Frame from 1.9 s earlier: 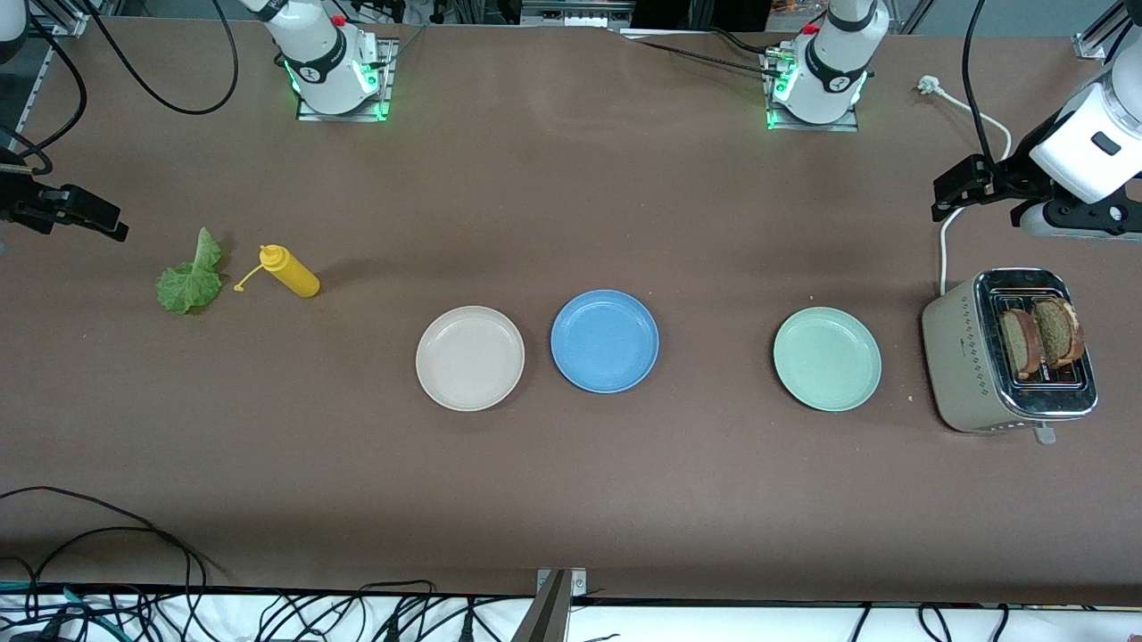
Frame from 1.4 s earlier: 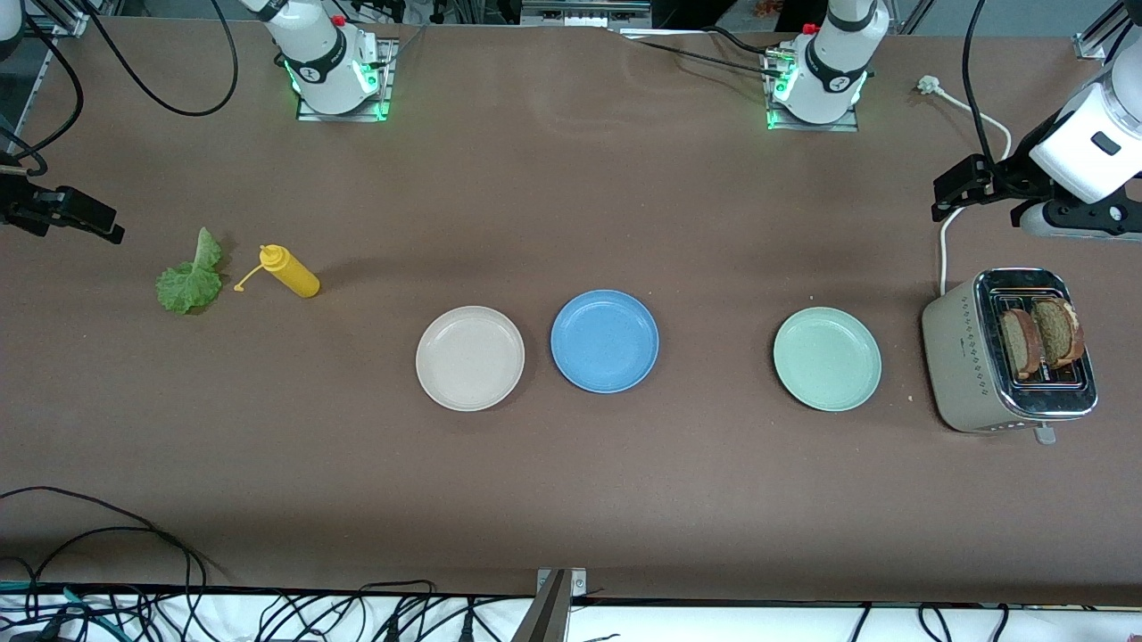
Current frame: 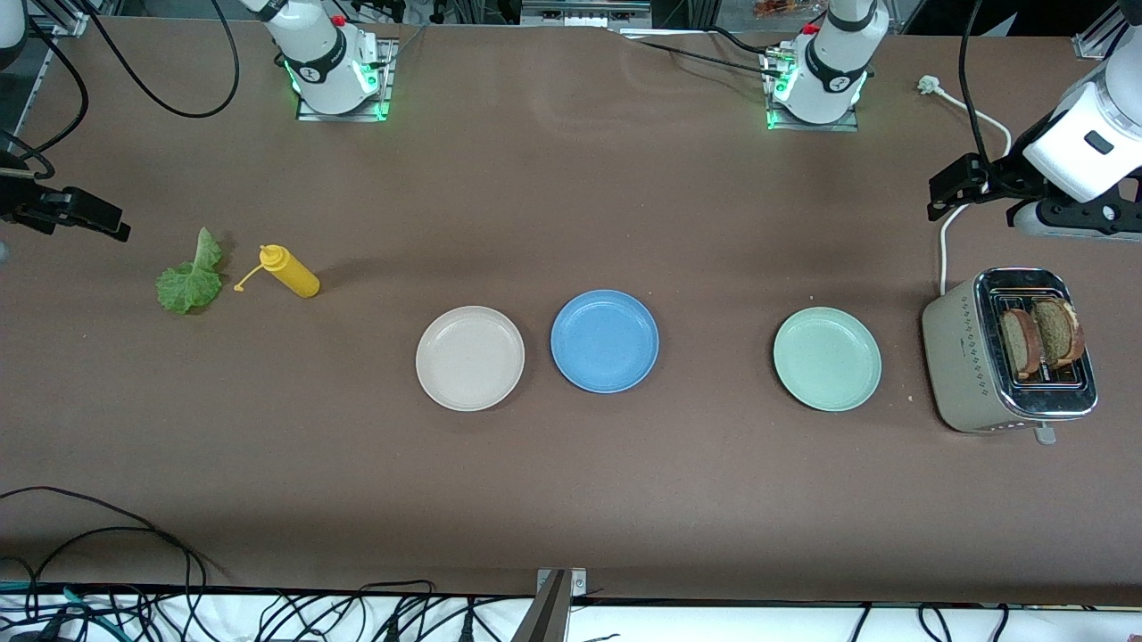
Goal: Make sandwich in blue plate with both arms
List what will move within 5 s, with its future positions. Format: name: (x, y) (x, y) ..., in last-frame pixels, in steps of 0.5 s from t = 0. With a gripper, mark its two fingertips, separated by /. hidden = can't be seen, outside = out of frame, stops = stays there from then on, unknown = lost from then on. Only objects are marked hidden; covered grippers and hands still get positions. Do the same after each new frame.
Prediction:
robot's left gripper: (933, 213)/(1006, 218) (931, 212)/(1004, 218) (930, 212)/(1003, 218) (928, 212)/(1001, 218) (927, 212)/(1000, 218) (925, 211)/(998, 218) (924, 211)/(998, 218) (925, 212)/(998, 218) (924, 221)/(996, 226) (947, 239)/(1015, 241) (972, 280)/(1041, 282)

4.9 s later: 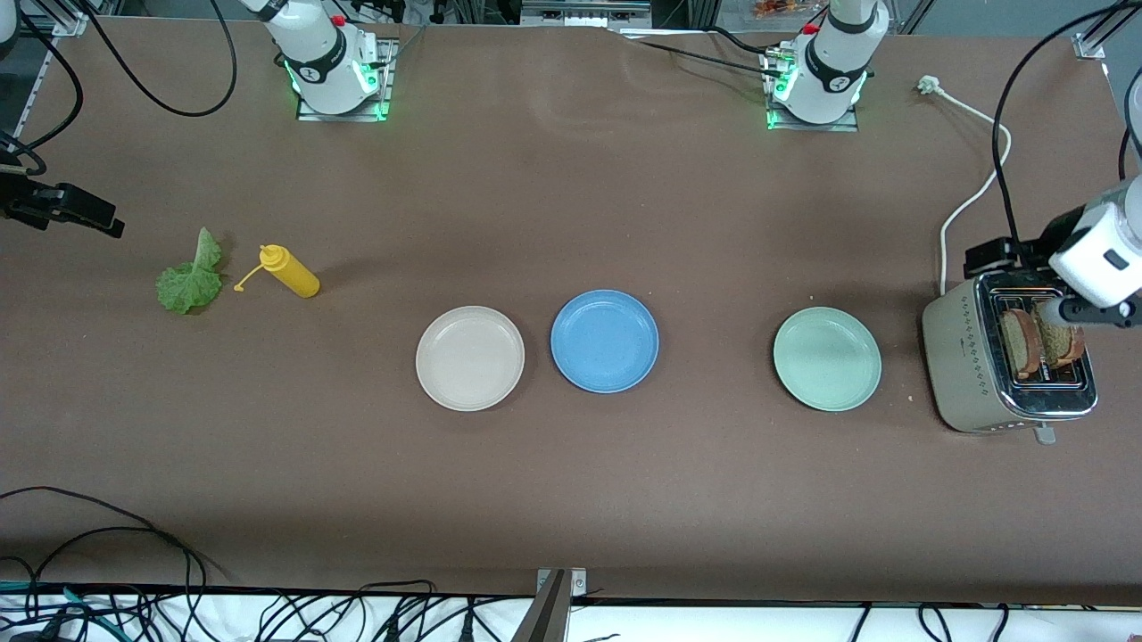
bread slice: (1017, 344) (1017, 344) (1017, 344) (1017, 343) (1012, 332) (1000, 311) (934, 297) (800, 292) (666, 286) (598, 293) (598, 313)
robot's left gripper: (968, 269)/(1037, 271) (1008, 333)/(1072, 333) (1004, 343)/(1058, 344) (1013, 340)/(1029, 341) (1024, 334)/(1032, 334) (1055, 301)/(1062, 302) (944, 272)/(950, 274) (779, 261)/(783, 264) (634, 269)/(637, 272) (617, 294)/(619, 297) (612, 316)/(614, 319)

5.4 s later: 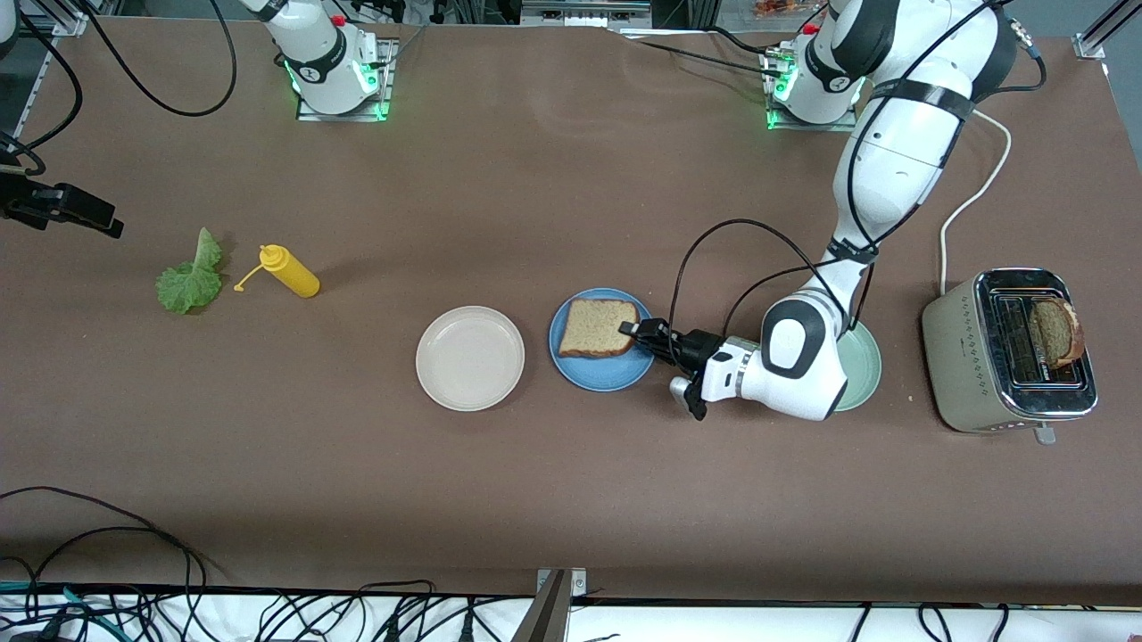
bread slice: (598, 328) (609, 341) (626, 351) stops
robot's left gripper: (620, 326)/(622, 329) (628, 326)/(637, 345) (648, 329)/(663, 359) (665, 329)/(682, 362) (709, 326)/(744, 361) (775, 280)/(827, 314) (904, 230)/(975, 257) (949, 219)/(1024, 240) (981, 225)/(1053, 239) (970, 221)/(1041, 236) (966, 217)/(1037, 232)
robot's right gripper: (47, 223)/(115, 231) (47, 223)/(115, 231) (47, 223)/(115, 231) (47, 223)/(115, 231) (46, 224)/(114, 232) (45, 243)/(117, 248) (71, 292)/(137, 290) (111, 291)/(167, 291) (140, 277)/(190, 277) (159, 269)/(205, 271) (163, 268)/(208, 270)

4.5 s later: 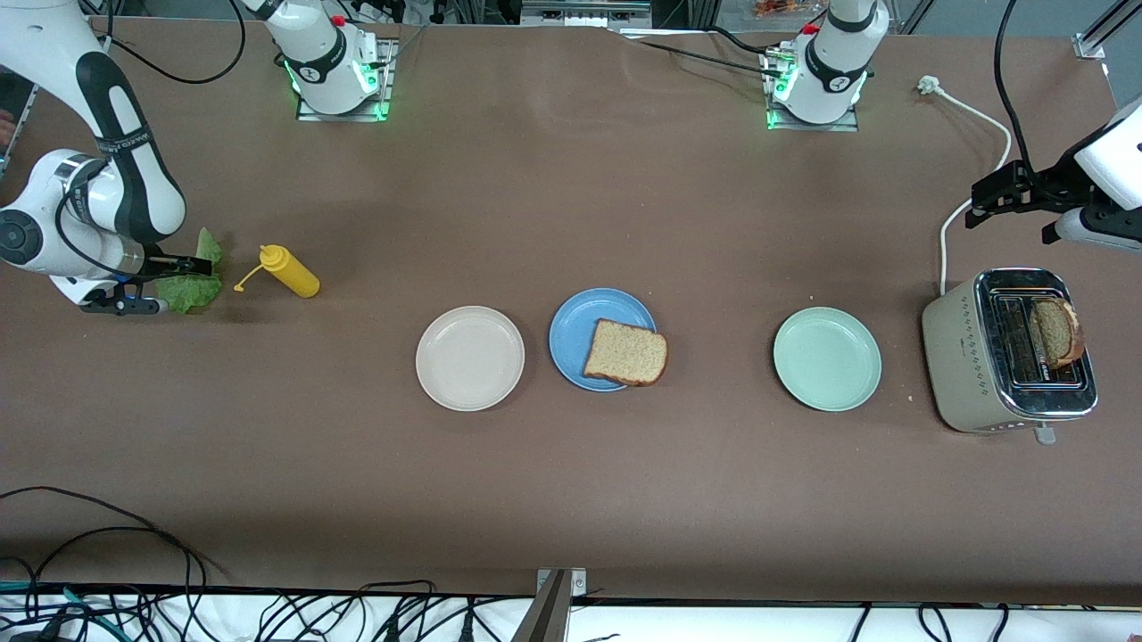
green lettuce leaf: (191, 278) (190, 278) (184, 279) (173, 283) (157, 288) (138, 296) (202, 306) (332, 319) (483, 337) (554, 338) (608, 335)
robot's left gripper: (970, 221)/(1041, 236) (965, 217)/(1036, 232) (950, 214)/(1020, 231) (951, 213)/(1021, 230) (950, 212)/(1020, 229) (945, 203)/(1015, 222) (939, 201)/(1009, 221) (945, 201)/(1016, 220) stops
robot's right gripper: (160, 269)/(206, 271) (163, 268)/(208, 270) (172, 269)/(204, 270) (187, 271)/(193, 271) (173, 276)/(177, 276) (132, 279)/(137, 279) (210, 290)/(215, 291) (347, 304)/(352, 304) (499, 320)/(504, 320) (570, 328)/(574, 328) (626, 323)/(630, 323)

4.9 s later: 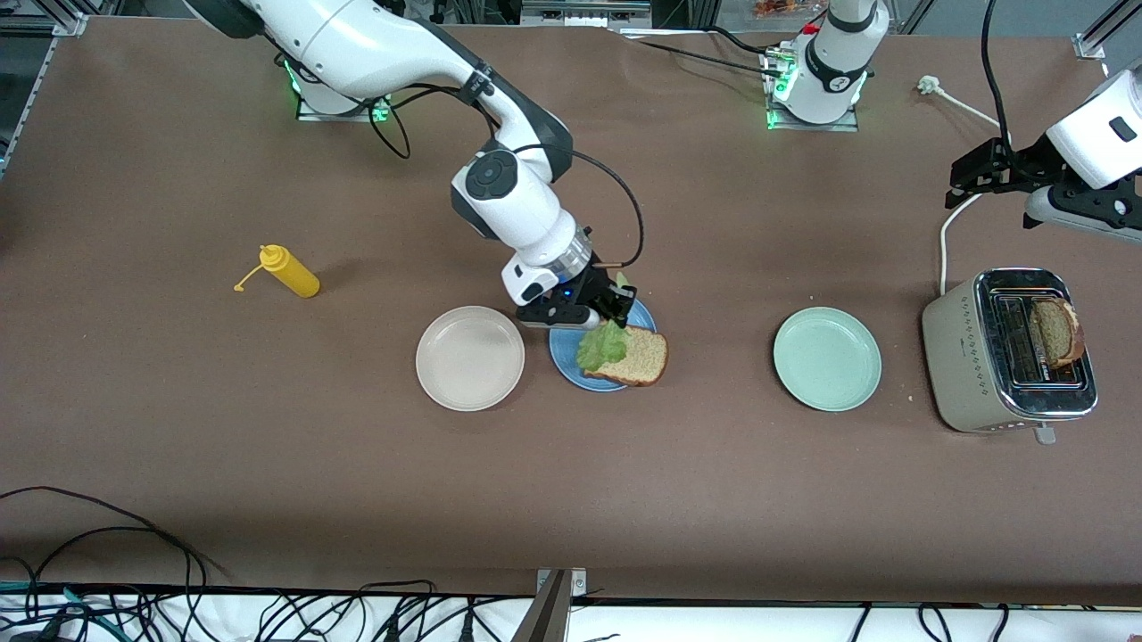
robot's left gripper: (951, 201)/(1022, 220) (951, 201)/(1023, 220) (952, 202)/(1024, 220) (952, 201)/(1024, 220) (952, 201)/(1024, 220) (952, 201)/(1024, 220) (952, 201)/(1023, 220) (967, 205)/(1038, 221) (1015, 215)/(1085, 223) (1043, 240)/(1116, 242) (1041, 252)/(1112, 255)
robot's right gripper: (618, 324)/(623, 325) (634, 331)/(638, 332) (628, 342)/(632, 342) (617, 338)/(645, 341) (612, 340)/(654, 345) (551, 327)/(600, 339) (385, 310)/(444, 312) (221, 304)/(279, 291) (130, 305)/(171, 274) (135, 296)/(155, 251) (165, 284)/(174, 233)

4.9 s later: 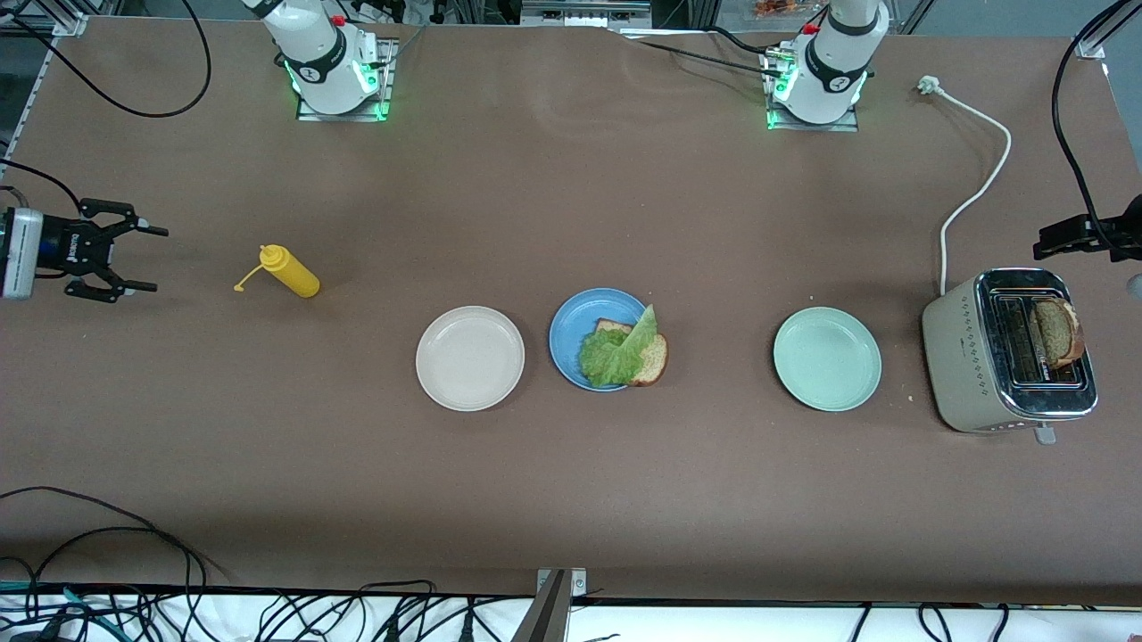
robot's left gripper: (1038, 251)/(1109, 254) (1018, 247)/(1089, 253) (983, 246)/(1053, 258) stops
robot's right gripper: (156, 286)/(167, 236) (195, 288)/(199, 239) (222, 294)/(226, 247) (245, 300)/(249, 254) (268, 308)/(272, 262) (283, 308)/(286, 262) (282, 306)/(286, 261) (277, 302)/(281, 257) (286, 292)/(289, 247) (292, 290)/(294, 245) (301, 292)/(304, 247)

